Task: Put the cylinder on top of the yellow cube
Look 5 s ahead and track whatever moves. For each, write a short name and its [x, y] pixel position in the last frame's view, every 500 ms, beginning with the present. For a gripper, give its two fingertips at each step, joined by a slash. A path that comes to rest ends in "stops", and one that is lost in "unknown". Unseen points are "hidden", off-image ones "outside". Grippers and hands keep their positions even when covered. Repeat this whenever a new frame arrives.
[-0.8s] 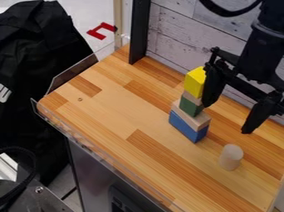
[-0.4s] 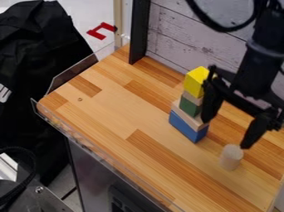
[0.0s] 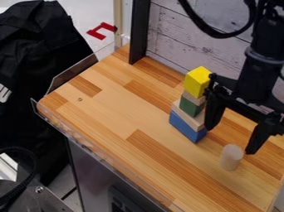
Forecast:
wooden cylinder: [231, 157] [231, 157] [231, 157] [231, 157] [231, 157] [231, 157] [231, 157] [231, 157] [238, 138] [241, 110] [221, 78]
black robot gripper: [209, 129]/[249, 153] [206, 135]/[245, 158] [210, 141]/[248, 163] [215, 142]/[254, 163] [215, 141]/[253, 161] [214, 140]/[251, 159] [211, 147]/[247, 166] [213, 155]/[243, 170] [222, 138]/[250, 151] [224, 111]/[253, 122] [205, 82]/[233, 91]

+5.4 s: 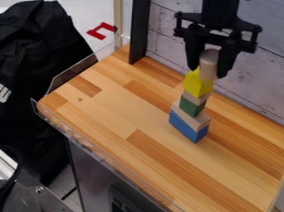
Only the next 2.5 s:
wooden cylinder: [209, 65] [206, 63] [201, 66] [201, 65] [204, 65] [205, 65]
black robot gripper: [193, 69]/[221, 77] [190, 68]/[216, 76] [184, 71]/[212, 80] [180, 70]/[213, 81] [183, 58]/[223, 70] [192, 43]/[234, 55]

